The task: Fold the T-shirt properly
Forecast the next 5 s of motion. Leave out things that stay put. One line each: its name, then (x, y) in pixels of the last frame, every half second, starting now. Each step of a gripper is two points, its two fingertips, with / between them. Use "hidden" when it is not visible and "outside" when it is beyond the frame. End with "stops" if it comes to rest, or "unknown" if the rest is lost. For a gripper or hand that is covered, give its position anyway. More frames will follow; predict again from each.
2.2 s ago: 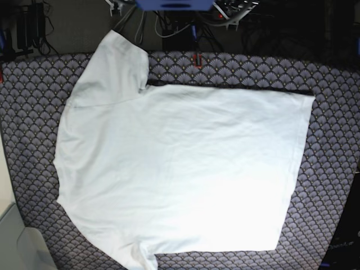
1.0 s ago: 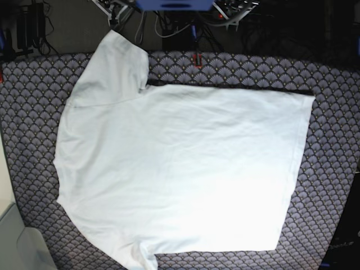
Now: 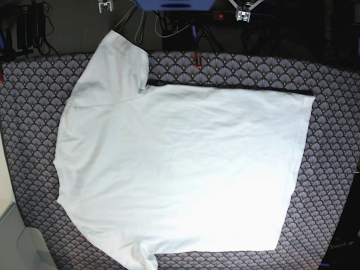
robot's left gripper: (235, 5)/(234, 5) (254, 9)/(254, 9) (268, 42)/(268, 42) (295, 71)/(278, 70) (295, 74)/(278, 73) (301, 75)/(284, 75) (303, 74)/(286, 75) (303, 74)/(286, 75) (310, 73)/(293, 74) (311, 84)/(294, 85) (315, 99)/(293, 102)
robot's right gripper: outside (107, 1)/(106, 1) (74, 29)/(74, 29) (91, 67)/(81, 69) (88, 83)/(78, 85) (94, 75)/(84, 77) (93, 71)/(81, 73) (99, 67)/(87, 68) (102, 72)/(90, 73) (97, 71)/(96, 71) (91, 73)/(91, 73)

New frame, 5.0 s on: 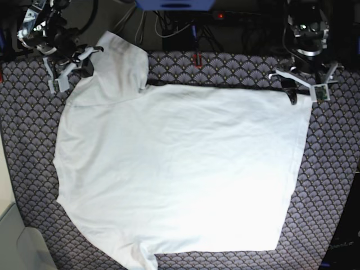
white T-shirt: (173, 161) (173, 161) (173, 161) (173, 161) (172, 162) (171, 164) (171, 173) (172, 183) (171, 187) (171, 192) (170, 195)
robot's left gripper: (315, 99)/(293, 102) (318, 91)/(298, 95) (321, 102)/(303, 108) (309, 100)/(296, 105) (306, 112)/(305, 113) (308, 124)/(307, 124) (307, 131)/(306, 131) (298, 150)/(297, 150) (298, 174)/(297, 174) (293, 172)/(292, 172) (293, 194)/(292, 195)
robot's right gripper: (91, 73)/(91, 73) (91, 75)/(91, 75) (90, 76)/(89, 76) (88, 76)/(87, 76) (86, 80)/(85, 80) (84, 102)/(83, 102) (74, 130)/(73, 130) (75, 155)/(74, 156) (77, 185)/(76, 185) (84, 189)/(83, 189) (80, 210)/(79, 210)

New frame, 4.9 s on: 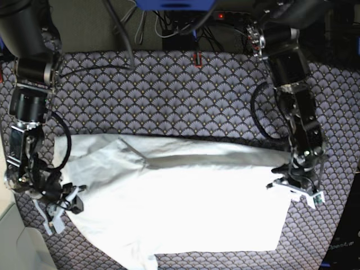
robot's left gripper: (292, 188)/(291, 188) (289, 199)/(288, 199) (289, 188)/(278, 193) (300, 164)/(280, 172) (315, 157)/(297, 167) (311, 160)/(294, 170) (298, 162)/(285, 168) (291, 165)/(289, 166) stops
robot's right gripper: (82, 207)/(82, 207) (86, 212)/(85, 212) (78, 195)/(77, 196) (72, 170)/(67, 172) (74, 151)/(69, 153) (73, 151)/(69, 153) (54, 146)/(50, 147) (59, 144)/(55, 145) (65, 142)/(52, 145) (76, 143)/(63, 146) (71, 143)/(70, 143)

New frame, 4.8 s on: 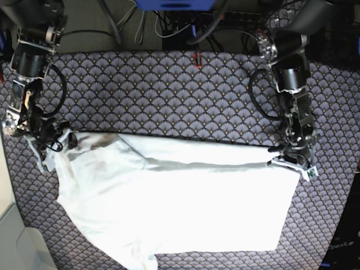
white T-shirt: (170, 195) (170, 187) (170, 157) (170, 143) (169, 134) stops
robot's left gripper: (291, 165)/(289, 166) (294, 157)/(292, 158) (299, 120)/(297, 121) (304, 94)/(302, 95) (309, 90)/(298, 94) (311, 92)/(300, 95) (307, 100)/(295, 103) (296, 95)/(283, 97) (306, 110)/(304, 109) (273, 115)/(258, 95) (292, 113)/(282, 91)
robot's right gripper: (76, 143)/(66, 145) (65, 133)/(64, 133) (58, 98)/(57, 99) (62, 69)/(61, 70) (47, 67)/(37, 72) (50, 71)/(38, 77) stops

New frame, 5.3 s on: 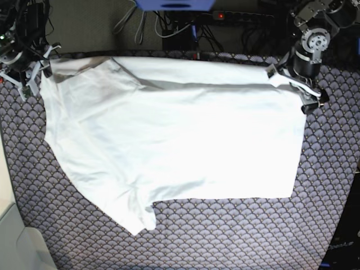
robot's left gripper: (303, 112)/(294, 91) (305, 117)/(294, 96) (301, 112)/(291, 91) (296, 110)/(288, 88) (289, 107)/(288, 106) (288, 107)/(288, 107) (288, 107)/(288, 106) (288, 110)/(288, 109) stops
robot's right gripper: (50, 73)/(38, 79) (50, 75)/(38, 81) (50, 77)/(37, 83) (50, 79)/(37, 85) (49, 81)/(37, 86) (63, 92)/(49, 98) (63, 95)/(49, 97) (65, 88)/(51, 89) (68, 85)/(55, 86) (75, 85)/(65, 87) (72, 87)/(71, 87)

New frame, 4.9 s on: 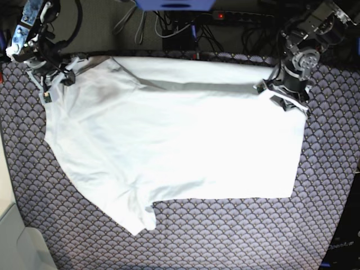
robot's left gripper: (285, 110)/(285, 110) (288, 125)/(287, 125) (285, 125)/(285, 125) (291, 121)/(291, 120) (296, 129)/(282, 113) (300, 138)/(282, 116) (301, 117)/(301, 117) (303, 117)/(303, 117) (302, 114)/(302, 114) (309, 159)/(299, 154) (302, 182)/(283, 176)
robot's right gripper: (73, 82)/(72, 83) (62, 105)/(61, 105) (68, 121)/(67, 122) (88, 127)/(87, 127) (95, 131)/(89, 134) (90, 133)/(82, 137) (69, 98)/(68, 99) (97, 85)/(96, 86) (110, 136)/(109, 137) (82, 159)/(77, 164) (93, 192)/(79, 199)

